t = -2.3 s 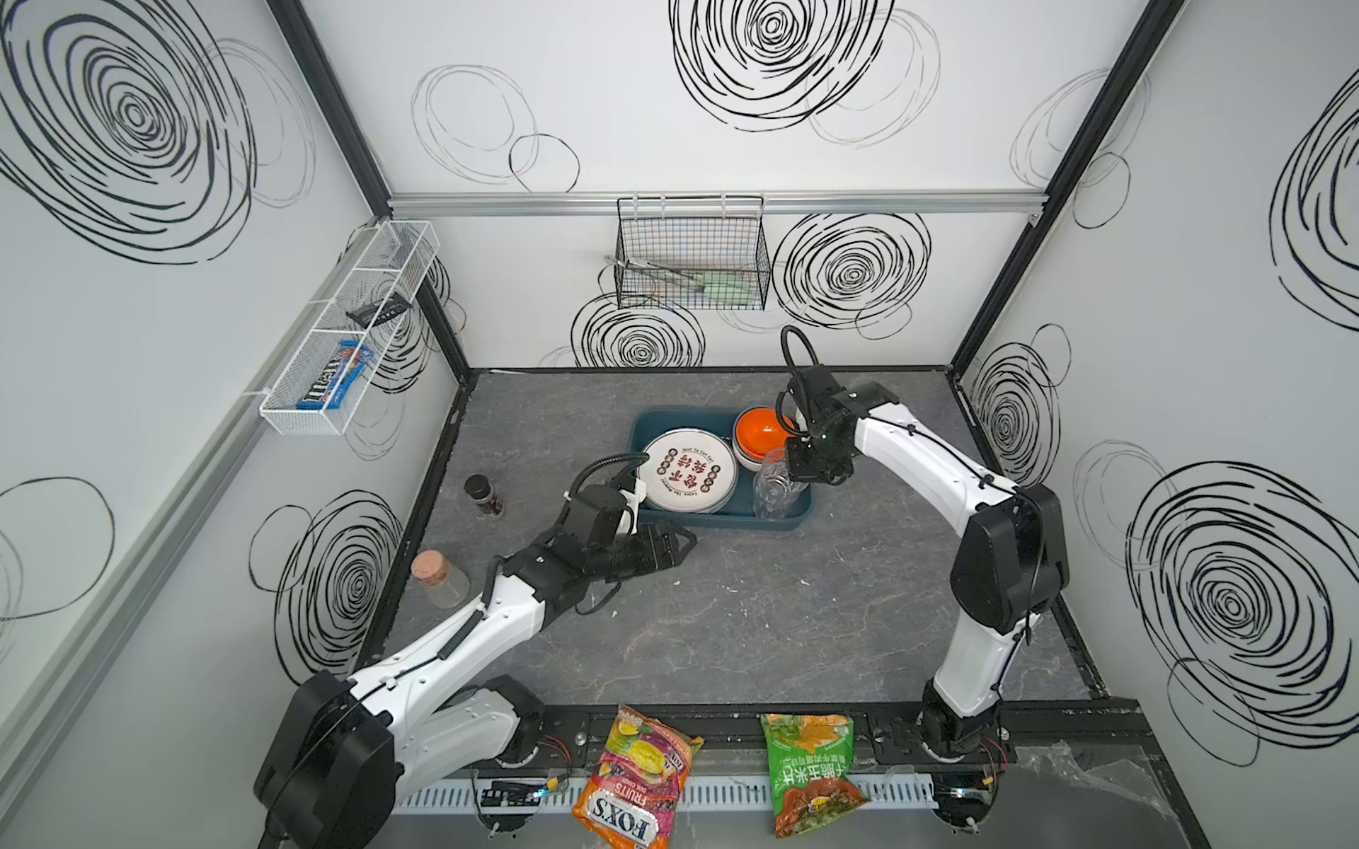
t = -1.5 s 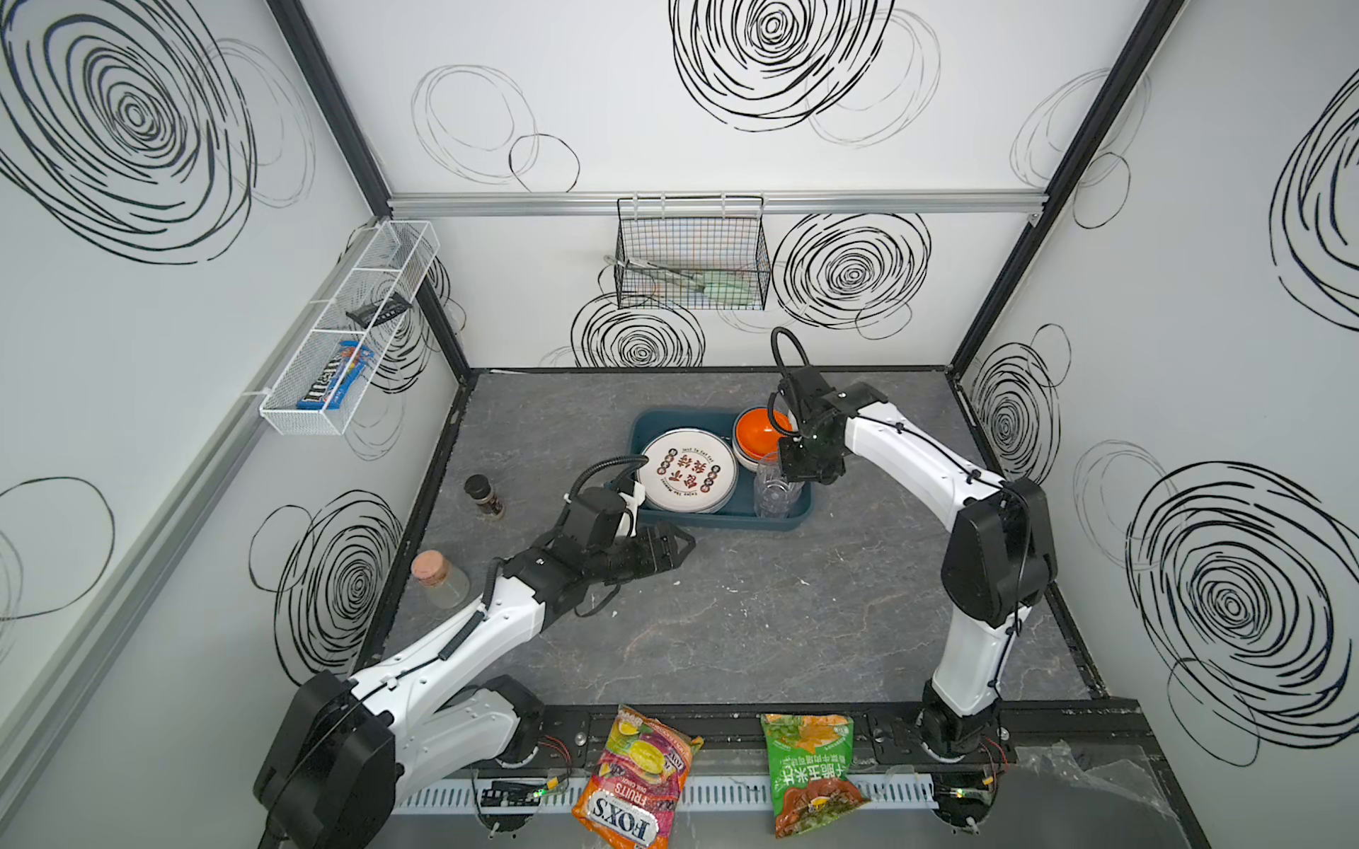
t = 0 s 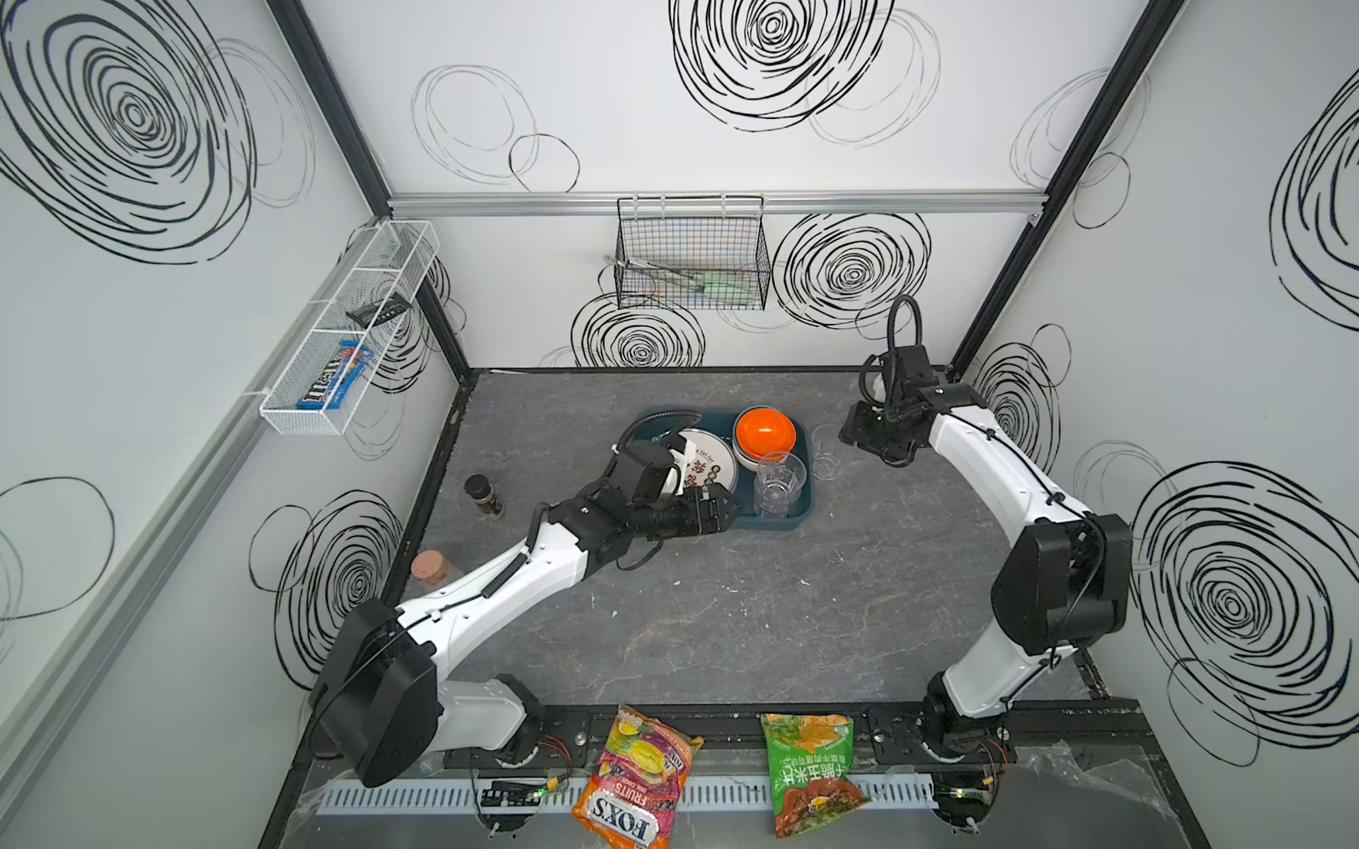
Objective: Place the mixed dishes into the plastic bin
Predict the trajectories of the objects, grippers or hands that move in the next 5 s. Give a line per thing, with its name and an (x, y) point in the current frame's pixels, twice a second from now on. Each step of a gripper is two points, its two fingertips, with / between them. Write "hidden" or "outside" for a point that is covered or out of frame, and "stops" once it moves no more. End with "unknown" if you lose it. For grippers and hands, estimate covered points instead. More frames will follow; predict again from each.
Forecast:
clear drinking glass: (837, 463) (837, 463) (837, 463) (837, 463) (837, 463) (847, 451) (836, 442) (822, 435) (801, 435) (784, 446) (781, 450)
left gripper: (735, 516)/(733, 497) (756, 516)/(752, 501) (754, 519)/(752, 505) (752, 524)/(750, 512) (750, 533)/(747, 520) (746, 535)/(743, 524) (734, 529)/(731, 517) (722, 525)/(718, 512) (715, 529)/(711, 516) stops
right gripper: (841, 433)/(849, 444) (856, 435)/(866, 448) (851, 442)/(862, 455) (847, 446)/(858, 461) (854, 456)/(862, 467) (866, 444)/(870, 455) (854, 436)/(857, 447) (838, 428)/(840, 441) (816, 428)/(818, 441) (796, 435)/(801, 448) (794, 439)/(798, 452)

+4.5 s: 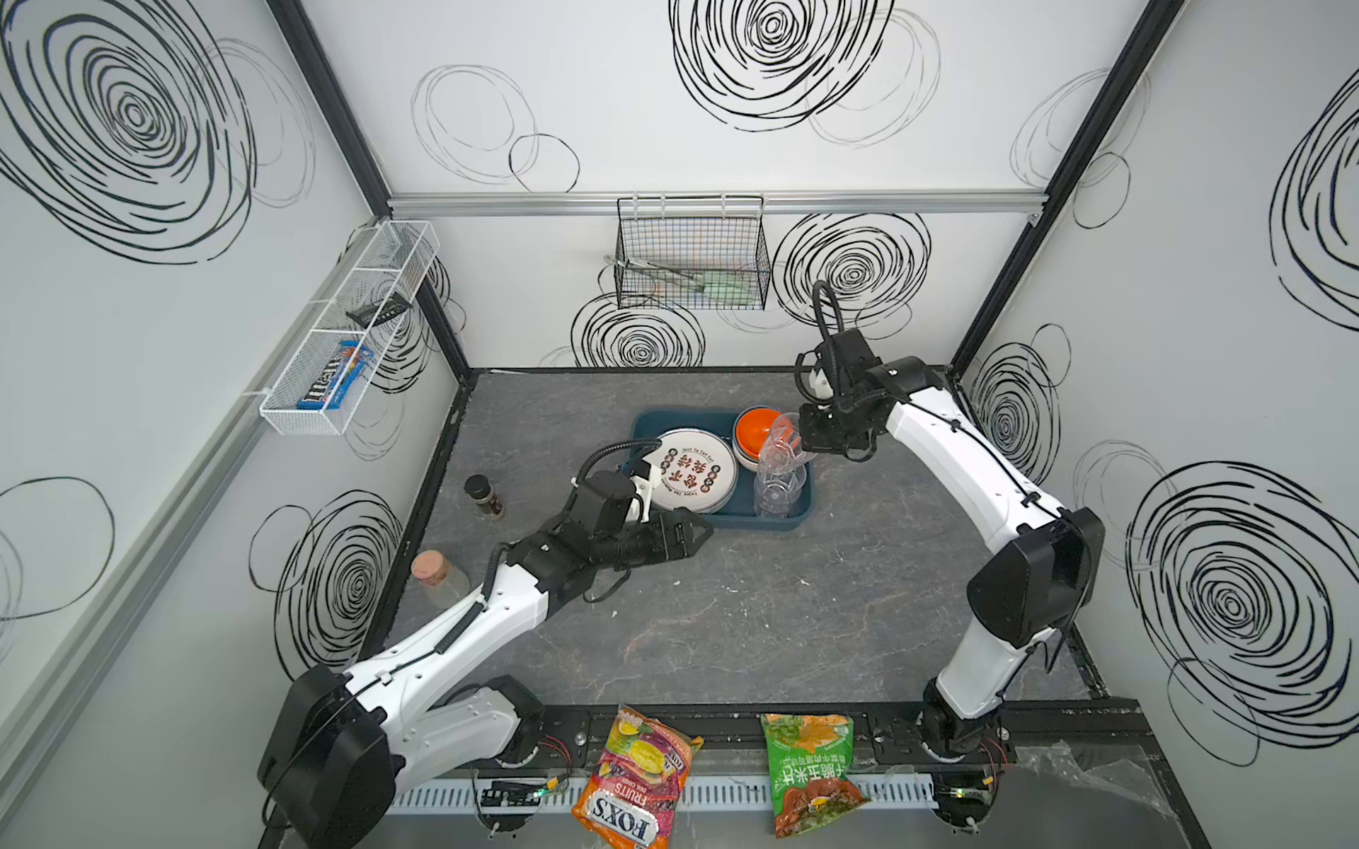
left gripper: (711, 533)/(707, 520) (709, 535)/(707, 524) (709, 537)/(707, 526) (710, 537)/(708, 526) (711, 537)/(709, 526) (708, 535)/(705, 524) (693, 522)/(688, 509) (651, 479)/(645, 462) (608, 468)/(603, 447) (569, 492)/(561, 467) (579, 514)/(569, 491)
right gripper: (796, 435)/(801, 448) (794, 439)/(798, 452) (794, 441)/(798, 454) (791, 444)/(797, 456) (787, 449)/(794, 462) (786, 449)/(794, 462) (790, 439)/(795, 455) (808, 422)/(810, 444) (852, 428)/(856, 450) (890, 480)/(903, 495) (896, 510)/(912, 499)

